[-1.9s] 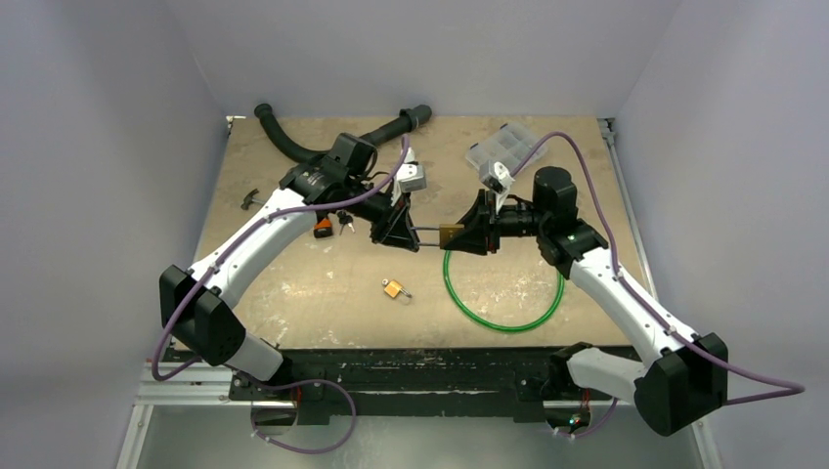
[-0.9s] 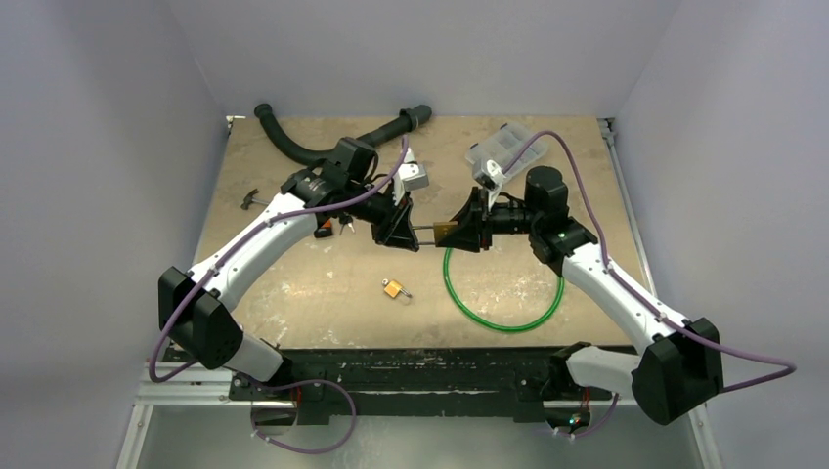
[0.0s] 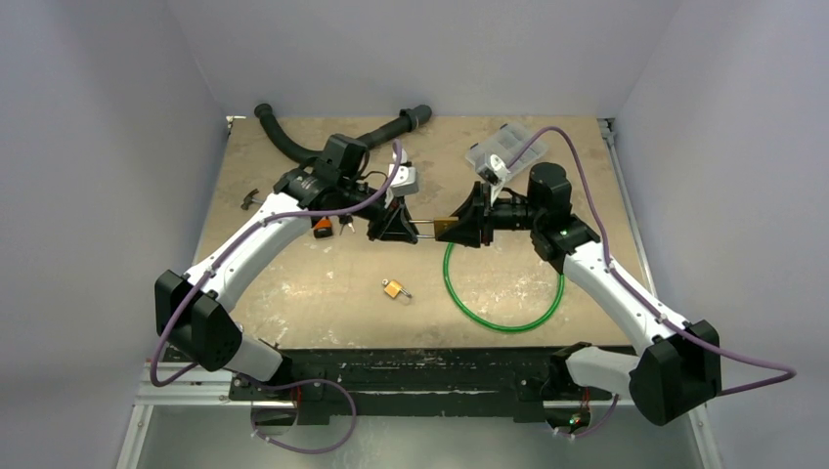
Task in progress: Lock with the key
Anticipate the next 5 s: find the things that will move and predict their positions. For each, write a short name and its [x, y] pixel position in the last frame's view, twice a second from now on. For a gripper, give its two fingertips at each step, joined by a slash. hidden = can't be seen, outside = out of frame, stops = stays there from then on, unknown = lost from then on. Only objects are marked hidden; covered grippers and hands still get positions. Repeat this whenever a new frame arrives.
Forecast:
large brass padlock: [435, 229] [446, 179] [453, 156] [451, 146] [443, 149] [440, 153] [419, 168] [418, 162] stops
silver keys on a ring: hidden hidden [478, 183] hidden hidden hidden [433, 201] [434, 193] stops
robot's left gripper: [419, 234]/[419, 239] [408, 174]/[415, 192] [415, 152]/[420, 152] [434, 149]/[443, 138] [441, 157]/[447, 148] [450, 150]/[451, 147] [425, 161]/[427, 160] [427, 151]/[428, 150] stops
robot's right gripper: [437, 233]/[438, 227] [447, 187]/[450, 183] [452, 158]/[456, 156] [451, 154]/[456, 153] [441, 161]/[447, 159] [436, 164]/[445, 160] [439, 187]/[462, 168] [436, 206]/[446, 193] [431, 197]/[435, 191] [430, 194]/[432, 191] [433, 201]/[436, 195]

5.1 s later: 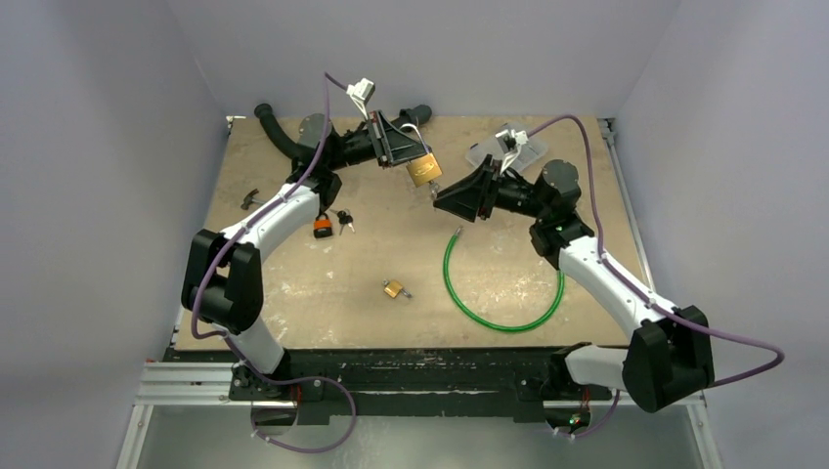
large brass padlock: [418, 158] [418, 158] [421, 163] [423, 164] [421, 160] [408, 154] [391, 196] [386, 218] stops
silver keys on a ring: [433, 192] [431, 190] [434, 202] [435, 204] [433, 205] [434, 217] [432, 210] [427, 213] [427, 214] [426, 213] [419, 217]
robot's left gripper: [430, 149]/[430, 148] [430, 148]/[430, 148] [432, 154]/[432, 153] [434, 156]/[435, 155] [430, 145]/[431, 145] [416, 142]/[418, 141] [395, 192]/[397, 192] [390, 215]/[393, 215] [388, 213]/[391, 213] [378, 215]/[389, 216] [370, 205]/[387, 207]
robot's right gripper: [435, 200]/[438, 193] [433, 196]/[436, 191] [444, 190]/[447, 185] [433, 193]/[434, 191] [434, 203]/[435, 203] [435, 215]/[435, 214] [433, 208]/[434, 207] [428, 208]/[429, 208] [428, 206]/[428, 206] stops

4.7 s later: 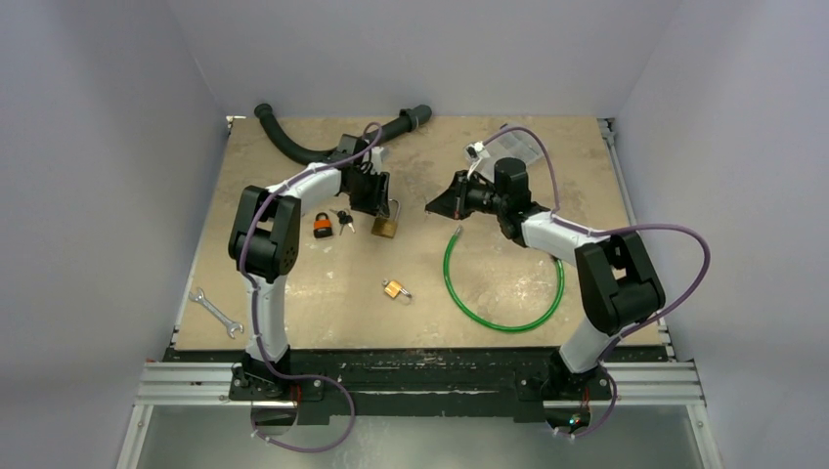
small brass padlock: [396, 290] [396, 290] [396, 290] [396, 290] [396, 290] hidden hidden [420, 232] [436, 221] [445, 176] [437, 161]
silver keys on a ring: [426, 212] [413, 222] [407, 229] [405, 233] [405, 233] hidden hidden hidden [405, 233] stops
robot's left gripper: [376, 213]/[388, 215] [356, 187]/[382, 189] [349, 191]/[376, 197] [360, 216]/[367, 248] [392, 258]/[374, 291] [414, 289]/[401, 308] [408, 291]/[405, 297] [424, 260]/[423, 262] [445, 220]/[445, 223] [448, 164]/[450, 166] [430, 150]/[433, 149]
robot's right gripper: [427, 205]/[428, 205] [412, 210]/[412, 210] [405, 217]/[408, 216] [401, 212]/[417, 210] [436, 183]/[460, 167] [475, 183]/[509, 172] [478, 195]/[510, 184] [470, 207]/[498, 192] [460, 234]/[475, 203] [450, 217]/[471, 192] [430, 193]/[455, 174]

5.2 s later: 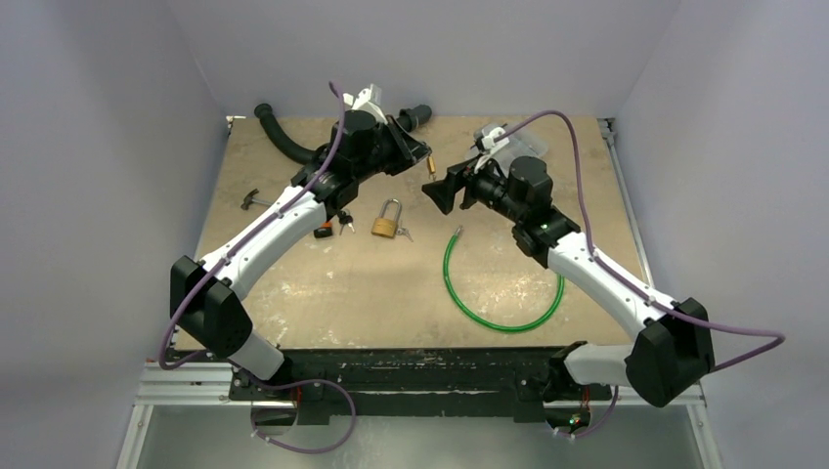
small brass padlock: [431, 162] [430, 166] [430, 168] [429, 175] [433, 191] [440, 208] [439, 217] [436, 220] [433, 224] [428, 234] [425, 238]
robot's left gripper: [427, 151]/[429, 149] [427, 157]/[429, 156] [427, 159]/[429, 158] [404, 151]/[433, 142] [400, 161]/[413, 182] [430, 219]/[433, 230] [432, 218]/[434, 225] [430, 221]/[430, 222] [427, 219]/[428, 221] [419, 214]/[419, 230] [408, 230]/[406, 249]
robot's right gripper: [423, 186]/[448, 169] [417, 173]/[441, 162] [427, 169]/[430, 168] [426, 174]/[430, 172] [434, 194]/[437, 190] [441, 207]/[443, 202] [439, 218]/[440, 212] [436, 243]/[441, 216] [433, 238]/[436, 222] [429, 241]/[430, 235] [428, 245]/[429, 239]

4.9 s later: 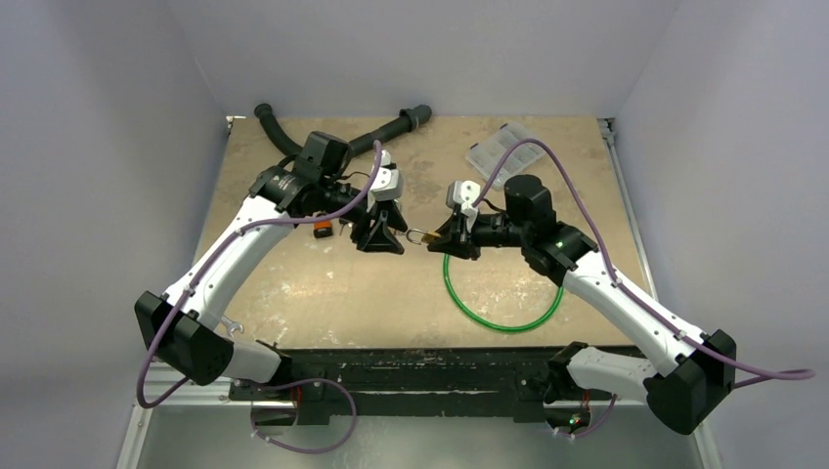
small brass padlock: [425, 237] [426, 239] [426, 241] [426, 240] [426, 239] [423, 234] [411, 210] [419, 170] [421, 154] [422, 151] [423, 162]
robot's left gripper: [407, 229]/[405, 249] [414, 237]/[414, 240] [416, 238]/[416, 240] [419, 237]/[419, 239] [420, 237]/[421, 239] [429, 229]/[429, 231] [409, 198]/[409, 200] [410, 154]/[410, 155] [409, 141]/[410, 141] stops
robot's right gripper: [428, 244]/[429, 239] [429, 249]/[429, 243] [427, 250]/[428, 245] [426, 249]/[427, 244] [425, 250]/[426, 245] [418, 248]/[418, 244] [424, 228]/[429, 202] [424, 202]/[436, 174] [413, 183]/[422, 157] [410, 171]/[416, 155] [409, 163]/[410, 160]

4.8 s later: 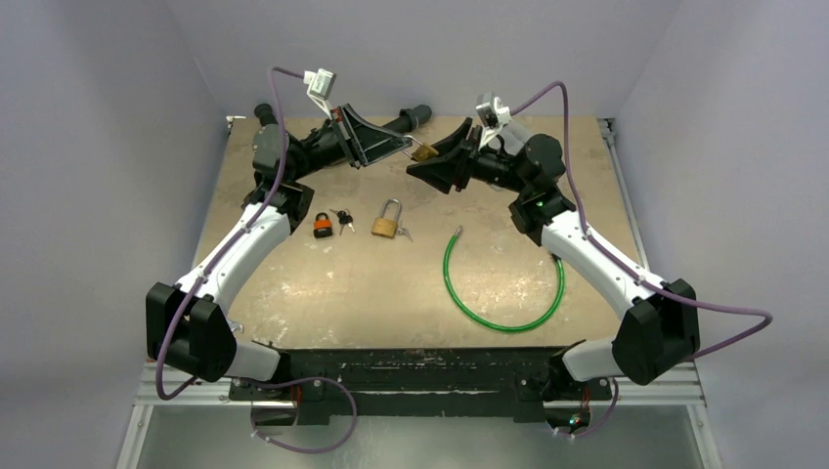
small brass padlock: [422, 150] [423, 176] [425, 198] [426, 211] [426, 213] [425, 212] [426, 213] [426, 218] [425, 215] [426, 202] [430, 192]
robot's left gripper: [409, 138]/[409, 138] [406, 150]/[408, 161] [392, 191]/[392, 215] [410, 209]/[410, 223] [412, 213]/[412, 216] [411, 218]/[411, 221] [413, 219]/[413, 221] [420, 226]/[420, 228] [421, 228]/[421, 230] [410, 195]/[412, 204] [412, 182]/[414, 195]
robot's right gripper: [408, 167]/[412, 155] [410, 176]/[411, 172] [422, 213]/[422, 208] [422, 224]/[422, 219] [421, 227]/[421, 222] [420, 225]/[419, 220] [419, 226]/[418, 221] [418, 233]/[417, 228] [418, 235]/[418, 230] [420, 211]/[420, 206] [422, 203]/[422, 199]

